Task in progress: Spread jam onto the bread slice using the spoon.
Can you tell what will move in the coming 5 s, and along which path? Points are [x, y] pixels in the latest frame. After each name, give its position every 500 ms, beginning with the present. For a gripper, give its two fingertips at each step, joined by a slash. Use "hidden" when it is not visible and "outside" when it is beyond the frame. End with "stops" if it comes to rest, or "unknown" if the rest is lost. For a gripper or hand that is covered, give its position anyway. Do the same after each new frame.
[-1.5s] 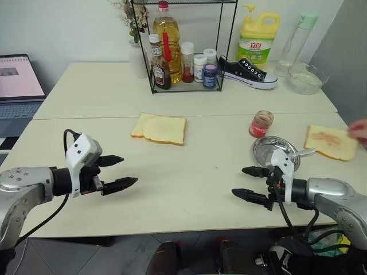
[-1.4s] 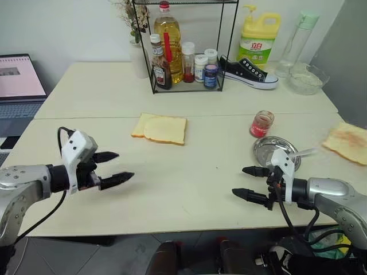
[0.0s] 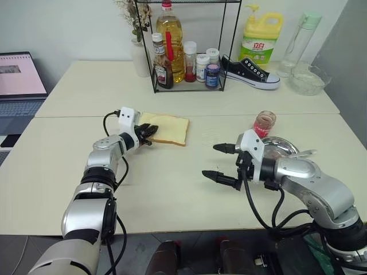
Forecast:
white bread slice: [167, 129] [168, 127] [188, 158] [191, 172] [187, 179] stops
metal spoon: [292, 156] [292, 156] [292, 156] [292, 156] [292, 156] [292, 156] [292, 156] [292, 156] [291, 155] [289, 154] [290, 142]
left gripper: [150, 124]/[158, 127] [154, 121]/[157, 122] [176, 140]/[178, 141] [179, 153]/[182, 155] [176, 158]/[180, 162] [171, 146]/[179, 164] [213, 128]/[217, 157] [234, 132]/[234, 164] [231, 134]/[232, 166] [229, 135]/[232, 166] [227, 131]/[231, 161]
right gripper: [213, 147]/[202, 172] [218, 129]/[202, 150] [230, 153]/[219, 176] [230, 162]/[221, 187] [231, 166]/[222, 192] [253, 167]/[240, 187] [304, 164]/[285, 171] [305, 146]/[303, 149] [301, 142]/[301, 150] [296, 142]/[298, 151] [298, 132]/[299, 138]

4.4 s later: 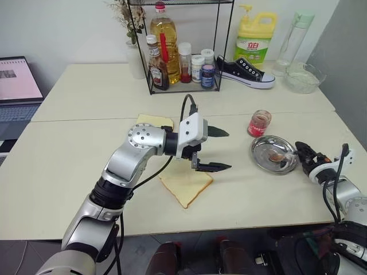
metal spoon: [289, 155] [290, 152] [291, 101] [277, 102] [265, 109] [266, 110] [272, 107] [280, 103] [274, 90] [232, 101] [181, 152]
left gripper: [229, 135]/[232, 166] [230, 134]/[232, 166] [216, 117]/[224, 144] [217, 111]/[226, 138] [216, 109]/[227, 136] [216, 108]/[227, 135] [216, 107]/[227, 134] [217, 108]/[227, 135] [203, 117]/[213, 143] [170, 147]/[183, 171] [144, 186]/[162, 210]
right gripper: [296, 142]/[298, 151] [298, 143]/[299, 150] [299, 86]/[299, 93] [280, 87]/[281, 93] [262, 96]/[264, 100] [264, 98]/[266, 102] [273, 96]/[275, 101] [287, 91]/[288, 97] [284, 75]/[284, 82] [236, 85]/[236, 91] [173, 139]/[171, 143]

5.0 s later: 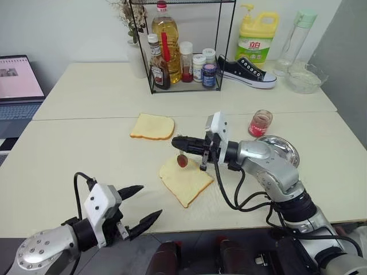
metal spoon: [181, 152] [180, 160] [179, 163] [181, 161] [184, 160] [186, 162] [178, 158] [187, 163] [183, 164] [182, 159] [181, 159]
left gripper: [144, 186]/[162, 210] [146, 181]/[165, 205] [147, 182]/[165, 206] [148, 183]/[166, 206] [145, 186]/[163, 210] [138, 193]/[156, 215] [137, 190]/[155, 212] stops
right gripper: [173, 139]/[171, 143] [169, 151]/[168, 155] [167, 153]/[166, 157] [171, 151]/[169, 155] [177, 146]/[176, 150] [183, 147]/[183, 150] [175, 142]/[174, 144] [183, 147]/[182, 150] [178, 150]/[178, 151] [179, 144]/[179, 146] [179, 145]/[178, 147]

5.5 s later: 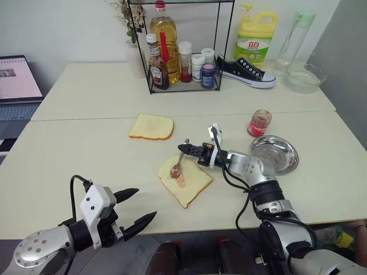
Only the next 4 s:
metal spoon: [179, 160] [186, 164] [194, 168] [205, 144] [248, 122] [289, 140] [293, 149] [290, 152] [288, 151]
left gripper: [139, 190]/[157, 211] [141, 189]/[158, 212] [142, 189]/[160, 212] [148, 170]/[164, 195] [192, 139]/[201, 170] [229, 138]/[233, 167] [235, 138]/[238, 167] [215, 134]/[219, 161] [186, 128]/[192, 152]
right gripper: [178, 146]/[178, 148] [186, 151]/[186, 153] [195, 156]/[194, 158] [208, 131]/[207, 133] [255, 109]/[254, 113] [296, 130]/[296, 135] [304, 139]/[305, 146] [313, 132]/[306, 141] [320, 120]/[299, 127]

